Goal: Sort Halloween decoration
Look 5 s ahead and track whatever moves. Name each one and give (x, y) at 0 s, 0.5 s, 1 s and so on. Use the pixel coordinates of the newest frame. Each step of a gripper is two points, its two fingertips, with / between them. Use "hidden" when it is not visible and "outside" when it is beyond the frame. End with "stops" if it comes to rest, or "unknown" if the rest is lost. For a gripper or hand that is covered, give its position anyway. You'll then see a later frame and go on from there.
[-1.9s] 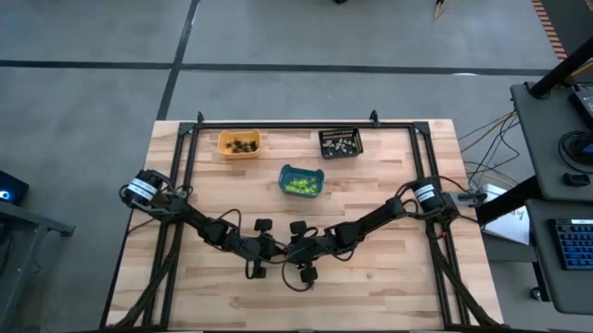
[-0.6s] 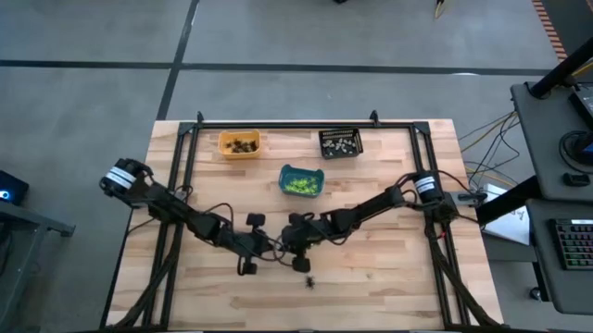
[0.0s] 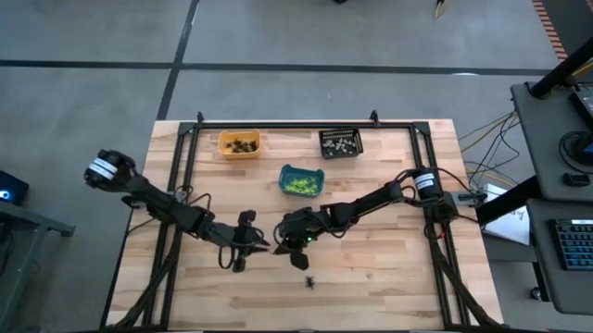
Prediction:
black toy spider: (279, 252) (277, 251) (275, 250) (270, 248) (264, 232) (255, 196) (247, 160) (243, 145) stops
robot's left gripper: (269, 246)/(269, 250) (274, 250)/(273, 259) (274, 254)/(273, 255) (272, 256)/(272, 256) (264, 226)/(264, 226) (238, 157)/(238, 157) (236, 144)/(236, 144) (234, 142)/(235, 143) (249, 147)/(251, 149) (264, 186)/(265, 190) (265, 191)/(266, 195)
robot's right gripper: (275, 252)/(275, 252) (272, 248)/(272, 248) (272, 249)/(272, 247) (273, 249)/(273, 242) (289, 232)/(290, 224) (295, 232)/(295, 224) (296, 233)/(296, 224) (298, 234)/(299, 226) (302, 253)/(303, 245) (323, 267)/(327, 260) (379, 277)/(378, 267)

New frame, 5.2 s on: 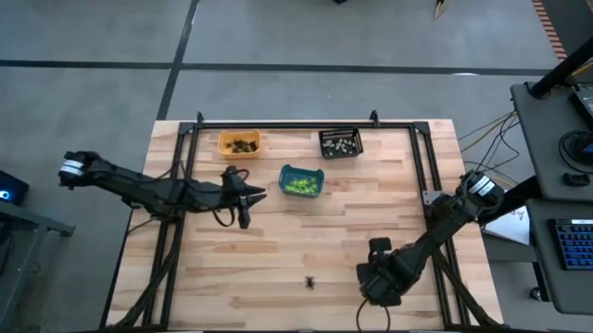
robot's left gripper: (265, 191)/(267, 195) (266, 190)/(267, 194) (267, 190)/(268, 193) (269, 190)/(271, 193) (272, 192)/(274, 195) (273, 192)/(274, 195) (273, 192)/(274, 195) (273, 192)/(274, 196) (274, 194)/(275, 197) (277, 205)/(278, 209) (275, 236)/(275, 240)
robot's right gripper: (379, 277)/(377, 269) (373, 279)/(371, 272) (369, 274)/(368, 272) (343, 247)/(343, 247) (334, 156)/(334, 156) (343, 142)/(343, 142) (341, 142)/(343, 141) (337, 144)/(341, 140) (323, 161)/(326, 157) (316, 194)/(318, 190) (320, 251)/(320, 245)

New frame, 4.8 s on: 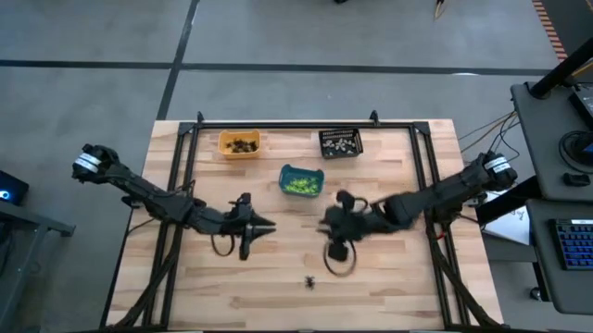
black toy spider: (309, 282) (309, 282) (309, 282) (307, 274) (307, 268) stops
robot's left gripper: (275, 225)/(276, 229) (281, 250)/(281, 254) (292, 267)/(291, 272) (298, 273)/(298, 277) (293, 268)/(293, 273) (299, 264)/(299, 269) (304, 260)/(305, 264) stops
robot's right gripper: (317, 227)/(319, 222) (323, 267)/(322, 262) (318, 281)/(318, 276) (309, 277)/(309, 275) (308, 263)/(308, 263) (313, 266)/(313, 265) (316, 270)/(316, 263) (312, 267)/(313, 257) (312, 265)/(314, 256) (310, 266)/(311, 257) (308, 265)/(308, 259)

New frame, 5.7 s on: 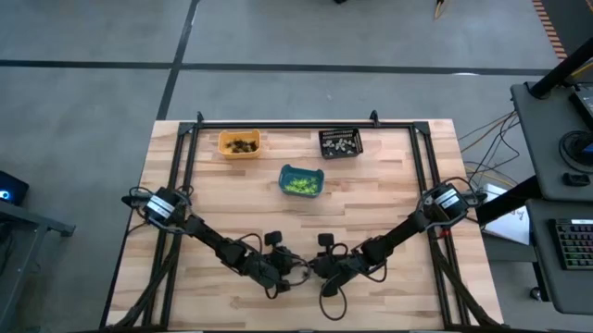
black toy spider: (307, 264) (301, 264) (299, 252) (286, 188) (267, 179) (248, 171) (248, 171) (248, 171) (248, 171) (248, 171) hidden
robot's left gripper: (300, 257)/(300, 261) (287, 257)/(288, 261) (277, 262)/(276, 266) (252, 214)/(253, 219) (233, 192)/(235, 196) (234, 193)/(236, 197) (245, 187)/(246, 190) (249, 179)/(251, 181) (249, 171)/(253, 177) (247, 170)/(251, 175) (249, 173)/(249, 173)
robot's right gripper: (306, 264)/(306, 264) (305, 264)/(305, 264) (303, 253)/(303, 253) (295, 183)/(295, 183) (272, 150)/(272, 150) (295, 168)/(295, 168) (303, 174)/(303, 174) (313, 171)/(313, 171) stops

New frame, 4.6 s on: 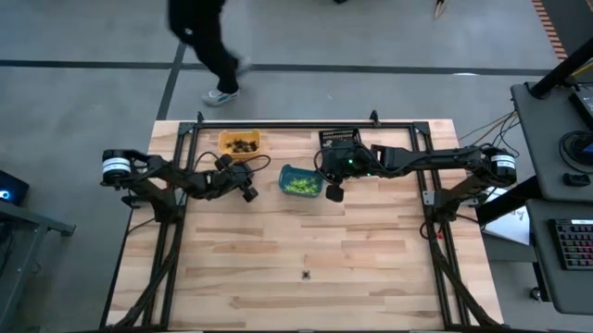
black toy spider: (248, 171) hidden hidden (239, 145) stops
robot's left gripper: (248, 171)/(251, 175) (252, 174)/(252, 174) (252, 160)/(252, 160) (230, 134)/(230, 134) (231, 133)/(235, 135) (256, 160)/(258, 163) (263, 206)/(265, 211) (277, 236)/(278, 242) (286, 240)/(287, 247) stops
robot's right gripper: (315, 173)/(315, 173) (315, 172)/(315, 172) (315, 172)/(315, 172) (315, 172)/(315, 172) (315, 175)/(315, 175) (313, 190)/(313, 190) (315, 231)/(315, 231) (322, 261)/(322, 261) (316, 280)/(316, 280) (307, 279)/(306, 270) (307, 280)/(306, 268)

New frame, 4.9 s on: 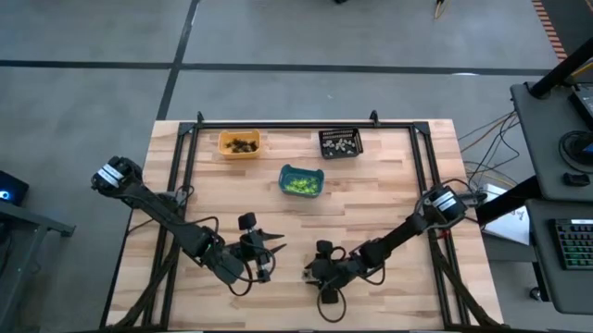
black toy spider: (306, 275) (304, 272) (298, 258) (287, 233) (263, 168) (237, 145) stops
robot's left gripper: (284, 236)/(286, 243) (284, 236)/(286, 242) (281, 235)/(283, 242) (268, 236)/(269, 240) (245, 201)/(246, 203) (232, 181)/(233, 183) (233, 183)/(234, 185) (236, 189)/(237, 191) (234, 187)/(235, 189) stops
robot's right gripper: (307, 281)/(306, 268) (306, 273)/(305, 269) (301, 262)/(301, 262) (289, 234)/(289, 234) (266, 172)/(266, 172) (251, 133)/(251, 133) (245, 141)/(248, 137) (236, 148)/(238, 143) (227, 163)/(227, 159) (229, 176)/(229, 171) (250, 189)/(249, 184)

